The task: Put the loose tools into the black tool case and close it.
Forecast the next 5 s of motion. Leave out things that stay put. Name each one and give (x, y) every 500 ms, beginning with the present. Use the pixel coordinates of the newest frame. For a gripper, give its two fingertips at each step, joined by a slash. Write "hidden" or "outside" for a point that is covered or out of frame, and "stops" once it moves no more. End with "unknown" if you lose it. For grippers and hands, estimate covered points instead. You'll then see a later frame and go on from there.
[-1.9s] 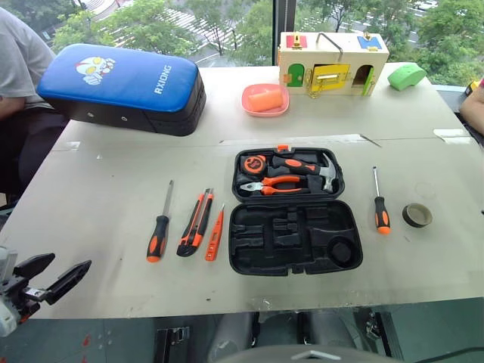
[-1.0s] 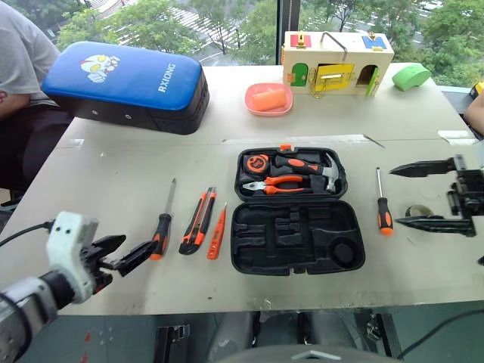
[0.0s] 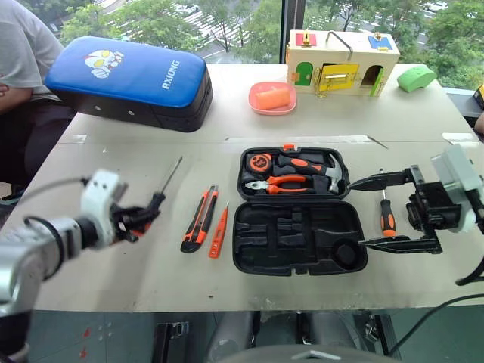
black and orange Phillips screwdriver: (157, 198) (246, 200) (288, 205) (293, 210) stops
black and orange flathead screwdriver: (387, 203) (387, 203) (387, 203) (387, 203) (387, 203) (387, 203) (387, 203) (387, 203) (390, 202) (386, 201) (340, 210)
left gripper: (147, 209)/(160, 213) (227, 200)/(228, 209) (266, 200)/(263, 211) (274, 197)/(270, 219) (279, 200)/(280, 212) (284, 207)/(282, 213) (279, 181)/(278, 206) (279, 165)/(289, 208) (281, 178)/(283, 221) (279, 180)/(278, 221) (259, 196)/(256, 236)
right gripper: (347, 187)/(358, 243) (357, 195)/(359, 246) (363, 197)/(359, 244) (365, 195)/(358, 241) (366, 193)/(359, 239) (369, 197)/(360, 241) (412, 217)/(390, 248) (427, 221)/(392, 235) (403, 213)/(382, 215) (396, 213)/(380, 213) (352, 211)/(349, 220)

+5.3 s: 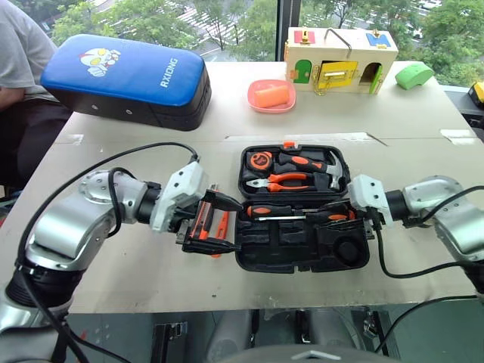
black and orange flathead screwdriver: (307, 217) (308, 220) (309, 221) (309, 221) (309, 221) (309, 221) (309, 221) (309, 221) (313, 221) stops
orange voltage tester pen: (219, 231) (219, 231) (219, 231) (219, 231) (219, 231) (219, 231) (219, 231) (219, 231) (221, 230) (224, 228) (205, 226)
left gripper: (244, 208)/(240, 248) (241, 205)/(240, 246) (243, 201)/(243, 242) (244, 196)/(245, 236) (201, 212)/(214, 242) (147, 237)/(177, 254) (173, 236)/(200, 247) (206, 231)/(222, 237) (212, 229)/(226, 236) (217, 227)/(230, 234) (200, 224)/(208, 229)
right gripper: (319, 209)/(325, 225) (321, 202)/(321, 231) (315, 203)/(314, 228) (301, 214)/(302, 221) (300, 204)/(306, 228) (302, 188)/(316, 237) (303, 191)/(314, 239) (302, 192)/(306, 241) (302, 190)/(304, 238) (302, 188)/(302, 235) (309, 197)/(310, 246)

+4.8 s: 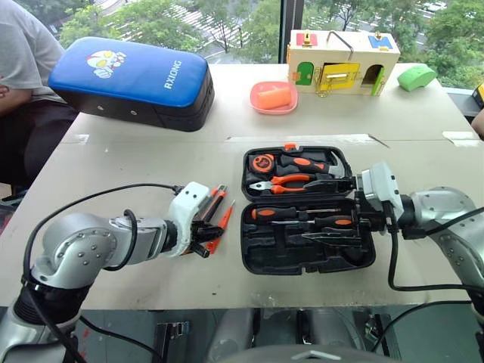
orange voltage tester pen: (221, 228) (215, 220) (253, 220) (272, 232) (277, 232) (276, 232) (275, 232) (276, 232) stops
orange and black utility knife: (202, 216) (192, 210) stops
left gripper: (215, 227)/(225, 231) (211, 217)/(214, 225) (248, 215)/(246, 226) (268, 226)/(265, 237) (274, 226)/(272, 239) (273, 223)/(271, 237) (273, 219)/(272, 227) (269, 222)/(267, 228) (271, 223)/(269, 228) stops
right gripper: (302, 187)/(301, 235) (317, 206)/(319, 254) (325, 211)/(327, 260) (327, 212)/(326, 262) (327, 208)/(324, 258) (327, 202)/(323, 251) (327, 202)/(324, 251) stops

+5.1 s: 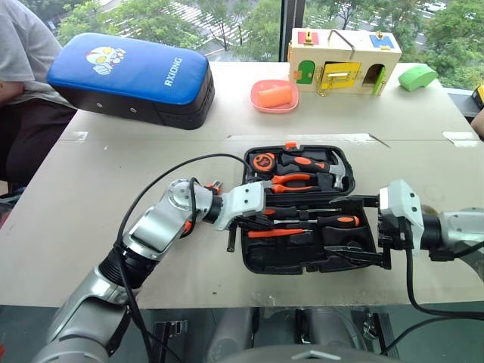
orange and black utility knife: (194, 209) (194, 209) (194, 209) (194, 209) (194, 209) (194, 209) (194, 209) (194, 209) (193, 209) (224, 209) (287, 227)
left gripper: (275, 223)/(273, 228) (281, 222)/(279, 227) (281, 228)/(279, 234) (279, 228)/(277, 234) (266, 229)/(266, 235) (213, 233)/(226, 242) (161, 237)/(185, 250) (140, 230)/(170, 244) (178, 207)/(198, 222) (214, 207)/(221, 222) (272, 220)/(272, 242)
right gripper: (329, 203)/(324, 247) (329, 204)/(324, 250) (330, 204)/(324, 250) (330, 203)/(324, 248) (328, 201)/(323, 246) (320, 194)/(321, 242) (312, 187)/(318, 238) (306, 186)/(315, 239) (308, 191)/(312, 243) (323, 205)/(328, 259) (347, 226)/(353, 285)

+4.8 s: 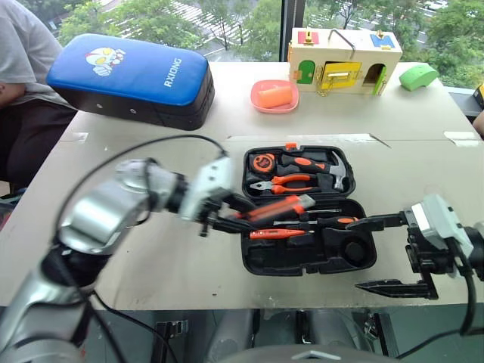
orange and black utility knife: (273, 211) (303, 246) (296, 256) stops
black tape roll: hidden (426, 217) hidden hidden hidden hidden hidden (426, 217) (426, 217) (429, 216) (405, 213)
left gripper: (257, 207)/(256, 229) (289, 236)/(291, 258) (283, 245)/(284, 268) (285, 247)/(286, 263) (287, 250)/(287, 258) (287, 251)/(286, 258) (287, 252)/(285, 259) (270, 186)/(276, 220) (279, 188)/(280, 231) (279, 184)/(280, 229) (283, 190)/(281, 237)
right gripper: (345, 226)/(355, 285) (349, 225)/(351, 283) (349, 219)/(347, 276) (346, 217)/(345, 273) (343, 216)/(343, 270) (347, 215)/(345, 267) (351, 215)/(347, 264) (430, 225)/(411, 255) (425, 209)/(407, 230) (422, 214)/(409, 224) (398, 216)/(390, 224)

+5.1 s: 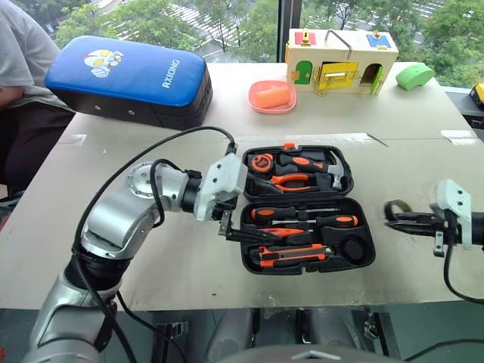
black and orange Phillips screwdriver: (296, 212) (296, 212) (296, 212) (296, 212) (296, 212) (290, 222) (290, 225) (290, 225) (290, 225) (290, 220) (288, 210)
black and orange flathead screwdriver: (316, 222) (316, 222) (316, 222) (316, 222) (316, 222) (310, 235) (311, 237) (311, 237) (311, 237) (310, 232) (307, 220)
orange voltage tester pen: (281, 233) (281, 233) (281, 233) (281, 233) (281, 233) (270, 240) (273, 245) (273, 245) (273, 245) (272, 240) (271, 229)
orange and black utility knife: (293, 256) (293, 256) (293, 256) (293, 256) (293, 256) (278, 265) (283, 271) (283, 271) (283, 271) (282, 265) (281, 252)
black tape roll: (399, 213) (372, 234) (359, 250) (356, 250) (356, 250) (347, 270) (352, 268) (352, 268) (352, 268) (350, 262) (346, 248)
black tool case: (304, 211) (304, 211) (304, 211) (304, 211) (304, 211) (298, 221) (299, 224) (299, 224) (299, 224) (299, 217) (297, 201)
left gripper: (284, 192)/(281, 239) (283, 197)/(281, 243) (282, 197)/(280, 244) (275, 194)/(275, 239) (231, 219)/(231, 222) (232, 224)/(231, 229) (224, 235)/(225, 243) (207, 207)/(216, 217) (244, 186)/(243, 191) (244, 179)/(244, 183) (240, 168)/(242, 173)
right gripper: (392, 216)/(385, 224) (368, 231)/(365, 249) (352, 237)/(355, 266) (354, 222)/(363, 268) (371, 209)/(372, 213) (363, 234)/(364, 243) (366, 226)/(367, 236) (372, 194)/(366, 208) (354, 178)/(344, 186) (346, 172)/(344, 176) (349, 160)/(347, 166)

